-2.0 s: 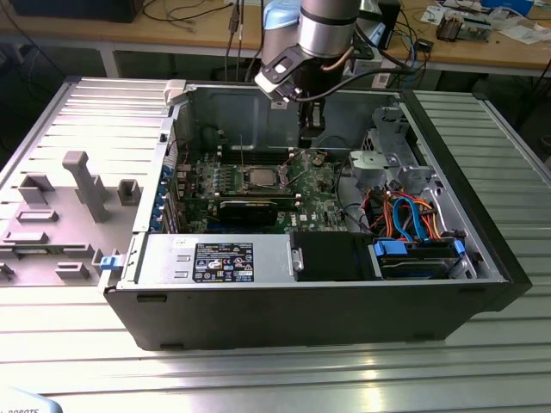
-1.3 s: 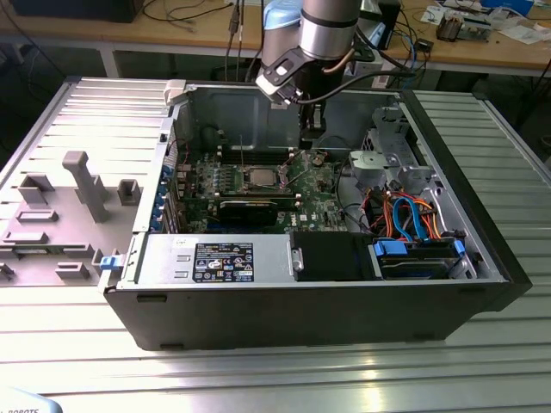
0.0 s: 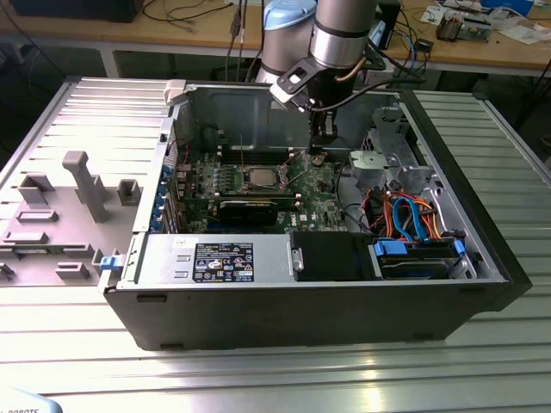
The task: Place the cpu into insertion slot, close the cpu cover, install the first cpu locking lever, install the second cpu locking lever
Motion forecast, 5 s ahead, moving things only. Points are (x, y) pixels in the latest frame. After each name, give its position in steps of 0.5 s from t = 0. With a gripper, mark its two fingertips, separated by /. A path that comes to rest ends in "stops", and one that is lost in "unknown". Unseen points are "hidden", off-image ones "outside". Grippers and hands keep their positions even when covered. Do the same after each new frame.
gripper: (315, 154)/(315, 153) (317, 155)/(317, 155) (317, 155)/(317, 155) (317, 158)/(316, 158) (311, 161)/(311, 161) (308, 161)/(308, 161) (308, 161)/(308, 161) (308, 161)/(308, 161) (305, 161)/(305, 161) (300, 161)/(300, 161) (298, 161)/(298, 161)

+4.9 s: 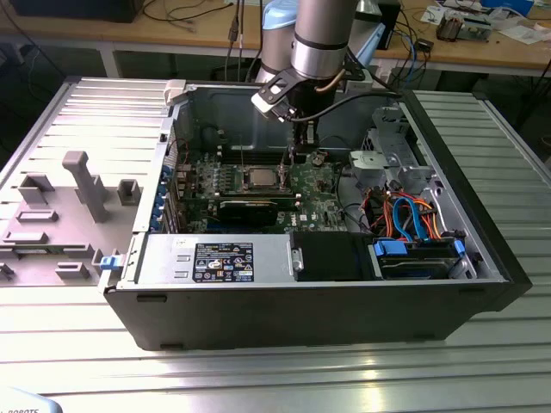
metal CPU socket cover: (287, 165) (285, 165) (283, 164) (283, 164) (282, 164) (282, 164) (275, 168) (265, 174) stops
gripper: (298, 161)/(298, 161) (296, 161)/(296, 161) (294, 162)/(294, 161) (294, 162)/(294, 161) (292, 162)/(292, 161) (292, 162)/(292, 161) (291, 162)/(291, 161) (290, 162)/(290, 161) stops

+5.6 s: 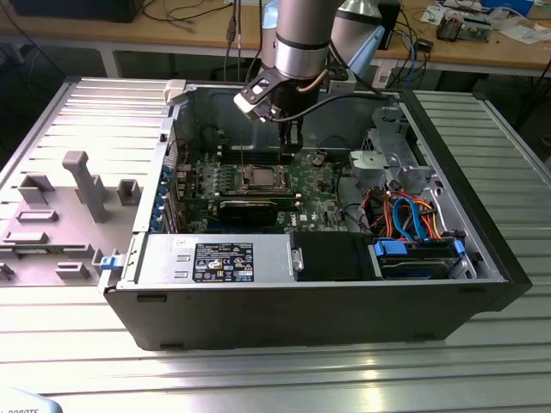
gripper: (285, 162)/(285, 161) (284, 162)/(284, 161) (282, 162)/(282, 161) (280, 162)/(280, 162) (275, 163)/(275, 162) (271, 165)/(271, 164) (270, 165)/(270, 165) (261, 168)/(261, 168) (255, 172)/(255, 171) (252, 177)/(252, 176) (252, 177)/(252, 177)

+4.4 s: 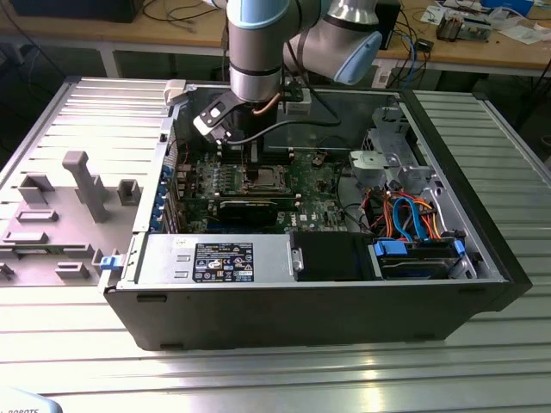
gripper: (252, 175)/(252, 175) (252, 178)/(252, 177) (253, 175)/(253, 175) (263, 175)/(263, 175) (263, 175)/(263, 175) (263, 175)/(263, 175) (263, 173)/(263, 173) (263, 173)/(263, 173) (264, 169)/(264, 169) (264, 167)/(264, 166) (264, 164)/(264, 164)

